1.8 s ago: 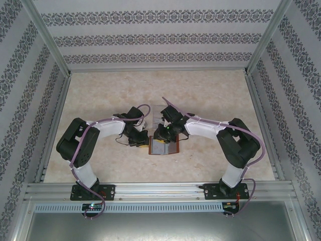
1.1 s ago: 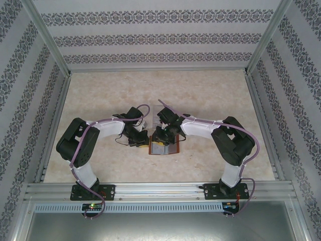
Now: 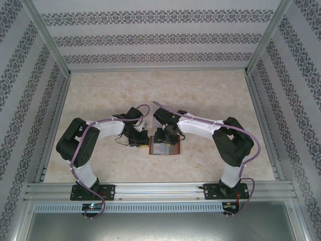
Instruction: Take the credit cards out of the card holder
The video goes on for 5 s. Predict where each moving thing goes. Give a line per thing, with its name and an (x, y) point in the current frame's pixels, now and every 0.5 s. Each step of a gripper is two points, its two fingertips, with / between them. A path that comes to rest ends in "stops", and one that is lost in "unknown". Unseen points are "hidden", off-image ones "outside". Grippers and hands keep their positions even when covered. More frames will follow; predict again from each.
robot's left gripper: (148, 146)/(149, 146) (148, 146)/(149, 146) (148, 146)/(149, 146) (148, 146)/(149, 146) (149, 147)/(149, 146) (149, 147)/(150, 147) (149, 147)/(150, 147) (150, 146)/(151, 146) (153, 144)/(154, 144) (155, 144)/(156, 144) (156, 146)/(157, 146)
robot's right gripper: (158, 143)/(166, 144) (161, 144)/(170, 145) (164, 144)/(167, 145) (165, 144)/(166, 144) (170, 145)/(171, 145) (175, 144)/(177, 144) (179, 144)/(182, 144) (179, 142)/(181, 142) (173, 140)/(175, 141) (168, 140)/(170, 140) (165, 141)/(167, 142)

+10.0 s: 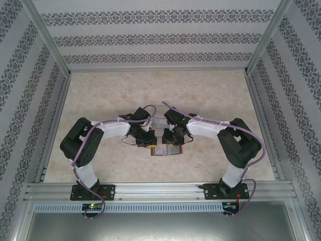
white card with red blossoms: (161, 146) (161, 146) (161, 146) (163, 145) (163, 145) (163, 145) (163, 145) (163, 145) (162, 145) (167, 144) (171, 144)
robot's right gripper: (165, 143)/(168, 144) (164, 142)/(167, 143) (163, 143)/(165, 144) (165, 143)/(168, 144) (164, 141)/(168, 141) (165, 142)/(168, 143) (166, 144)/(170, 145) (165, 144)/(168, 145) (166, 144)/(167, 144) (171, 143)/(172, 143) (175, 142)/(176, 142)

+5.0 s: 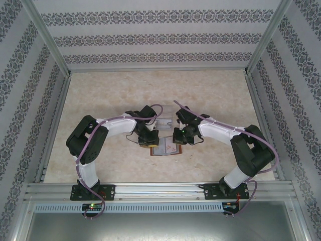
white card with red blossoms: (171, 144) (169, 144) (169, 143) (170, 142) (171, 141) (172, 138) (175, 131) (174, 123) (171, 114) (169, 112) (167, 111)
robot's left gripper: (157, 146)/(157, 146) (157, 146)/(157, 146) (157, 146)/(157, 146) (156, 146)/(157, 146) (155, 143)/(157, 143) (147, 141)/(149, 141) (144, 141)/(146, 141) (144, 142)/(146, 142) (143, 145)/(145, 144) stops
robot's right gripper: (175, 142)/(176, 142) (171, 142)/(173, 142) (170, 143)/(172, 143) (170, 142)/(171, 142) (171, 139)/(172, 140) (171, 134)/(171, 134) (172, 130)/(172, 130) (171, 121)/(171, 121) (166, 113)/(166, 113) stops

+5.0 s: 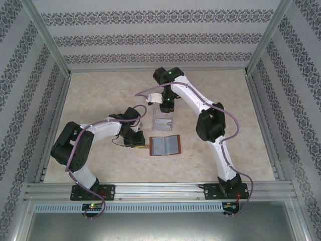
white card with red blossoms: (167, 110) (166, 112) (165, 115) (163, 116) (163, 116) (162, 116) (162, 116) (162, 116) hidden hidden hidden
robot's right gripper: (165, 112)/(165, 112) (165, 114)/(165, 114) (164, 117)/(164, 117) (164, 118)/(164, 116) (165, 114)/(165, 112) (165, 114)/(167, 112) (163, 124)/(165, 123) (161, 135)/(163, 135) (154, 142)/(158, 143) (153, 145)/(157, 146) (155, 145)/(162, 146)

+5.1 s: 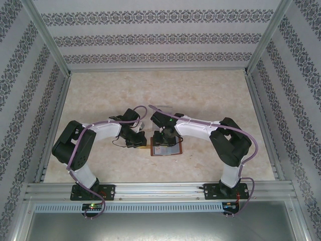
robot's left gripper: (145, 147)/(146, 146) (145, 147)/(146, 147) (145, 147)/(146, 147) (145, 147)/(146, 147) (145, 147)/(146, 146) (145, 145)/(146, 145) (152, 141)/(153, 140) (156, 145)/(156, 145) stops
robot's right gripper: (156, 145)/(163, 146) (161, 146)/(170, 145) (166, 146)/(175, 146) (168, 146)/(177, 145) (173, 148)/(182, 147) (174, 146)/(182, 145) (175, 142)/(180, 142) (168, 142)/(170, 142) (164, 143)/(167, 144) stops

